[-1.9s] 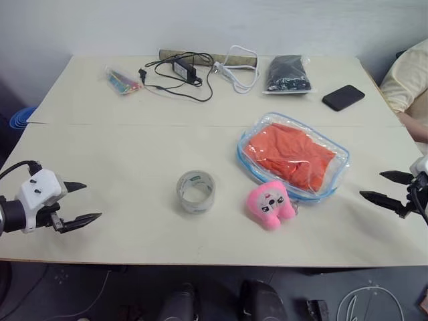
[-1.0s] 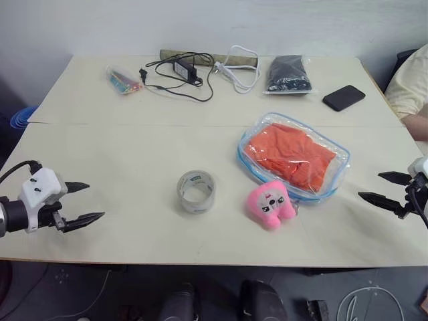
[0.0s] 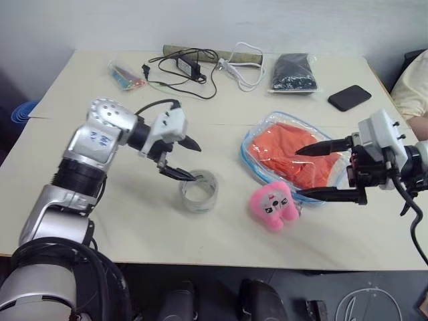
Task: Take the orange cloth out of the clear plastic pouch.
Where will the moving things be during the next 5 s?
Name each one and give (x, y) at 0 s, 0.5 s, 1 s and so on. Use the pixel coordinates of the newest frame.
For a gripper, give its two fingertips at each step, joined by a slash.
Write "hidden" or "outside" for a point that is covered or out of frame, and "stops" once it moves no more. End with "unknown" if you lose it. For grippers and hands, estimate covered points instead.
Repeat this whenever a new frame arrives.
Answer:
roll of clear tape: (199, 191) (199, 191) (167, 194) (47, 202) (33, 209) (32, 211) (32, 211) (32, 211) (32, 211) (28, 214) (25, 216)
clear plastic pouch with blue trim: (297, 157) (297, 157) (293, 156) (293, 156) (287, 154) (287, 154) (287, 154) (288, 153) (288, 153) (276, 152) (249, 155)
orange cloth: (294, 155) (294, 155) (290, 154) (290, 154) (284, 152) (284, 152) (284, 152) (284, 151) (284, 151) (272, 150) (246, 154)
pink plush keychain toy: (274, 205) (274, 205) (270, 203) (270, 203) (266, 202) (266, 202) (266, 202) (265, 201) (265, 201) (265, 206) (259, 214)
left gripper: (201, 150)/(197, 179) (213, 175)/(211, 187) (177, 181)/(178, 184) (39, 193)/(39, 195) (33, 205)/(31, 207) (39, 131)/(62, 158) (165, 156)/(161, 195) (156, 161)/(153, 200) (157, 159)/(156, 197) stops
right gripper: (295, 153)/(296, 192) (287, 160)/(286, 201) (282, 162)/(280, 201) (256, 165)/(261, 204) (250, 165)/(256, 203) (265, 155)/(261, 188) (270, 146)/(261, 179) (237, 160)/(223, 173) (235, 158)/(229, 161) (230, 163)/(226, 166) (211, 173)/(209, 175)

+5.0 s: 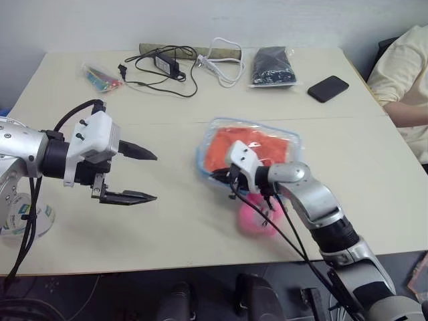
roll of clear tape: (25, 216) (25, 216) (25, 216) (32, 210) (35, 207) (40, 202) (40, 202) stops
clear plastic pouch with blue trim: (249, 155) (205, 173) (206, 169) (214, 169) (217, 168) (220, 168) (222, 167) (225, 165) (229, 164) stops
orange cloth: (246, 154) (203, 172) (204, 167) (212, 166) (216, 165) (219, 165) (221, 165) (223, 163) (226, 162) stops
pink plush keychain toy: (259, 214) (245, 220) (241, 219) (246, 217) (249, 216) (253, 217) (244, 214) (190, 212) (136, 206) (135, 202) (136, 201)
left gripper: (158, 159)/(157, 198) (145, 185)/(142, 228) (148, 185)/(144, 228) (198, 181)/(190, 225) (248, 195)/(238, 227) (248, 209)/(242, 225) (235, 211)/(233, 217) (181, 210)/(181, 217) (126, 206)/(130, 214) (126, 196)/(136, 211) (134, 183)/(145, 207)
right gripper: (211, 173)/(209, 175) (181, 205)/(179, 208) (176, 183)/(174, 215) (232, 138)/(229, 169) (289, 159)/(293, 195) (272, 166)/(279, 195) (264, 180)/(269, 194) (269, 185)/(273, 192) (273, 188)/(276, 193) (271, 182)/(277, 202) (281, 179)/(286, 213)

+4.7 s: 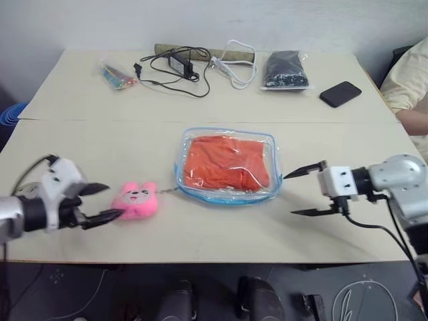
clear plastic pouch with blue trim: (228, 167) (231, 167) (233, 167) (235, 163) (241, 156) (240, 156) (241, 156) (242, 156) (243, 157) (244, 157) (246, 158)
orange cloth: (226, 164) (229, 164) (232, 164) (233, 160) (237, 153) (237, 154) (238, 154) (239, 154) (239, 154) stops
pink plush keychain toy: (135, 201) (137, 200) (139, 199) (143, 198) (153, 198) (158, 199) (157, 198) (157, 197) (158, 198) stops
left gripper: (110, 187)/(125, 211) (155, 179)/(162, 203) (201, 171)/(200, 196) (207, 178)/(206, 181) (216, 156)/(216, 159) (222, 157)/(222, 161) (218, 164)/(216, 174) (214, 171)/(212, 187) (218, 175)/(217, 179) (226, 167)/(224, 170) (230, 167)/(229, 170)
right gripper: (283, 178)/(290, 212) (280, 181)/(281, 215) (277, 184)/(273, 218) (274, 184)/(270, 215) (260, 187)/(258, 204) (243, 176)/(242, 179) (260, 186)/(258, 200) (275, 196)/(272, 220) (270, 195)/(267, 214) (256, 199)/(256, 202) (252, 184)/(249, 194)

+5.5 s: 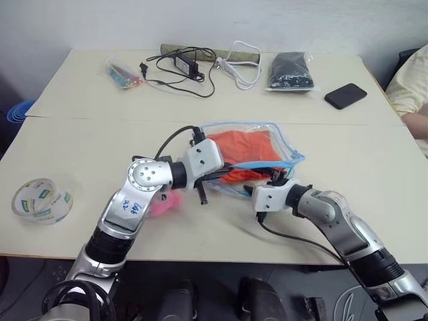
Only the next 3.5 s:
clear plastic pouch with blue trim: (248, 159) (247, 157) (247, 158) (246, 161) (243, 161) (226, 150) (226, 160) (241, 180)
orange cloth: (243, 157) (242, 154) (242, 155) (244, 166) (255, 185) (288, 212) (333, 168) (328, 169)
pink plush keychain toy: (162, 199) (168, 197) (169, 196) (176, 193) (184, 190) (182, 188) (182, 208) (182, 217)
left gripper: (234, 165)/(233, 169) (237, 157)/(236, 160) (237, 154)/(236, 158) (237, 143)/(238, 147) (234, 146)/(235, 149) (211, 145)/(210, 148) (210, 182)/(210, 185) (217, 200)/(216, 204)
right gripper: (250, 169)/(243, 187) (241, 161)/(231, 179) (236, 163)/(232, 171) (237, 172)/(236, 175) (251, 190)/(251, 193) (293, 221)/(294, 224) (327, 175)/(327, 178) (322, 176)/(322, 179)

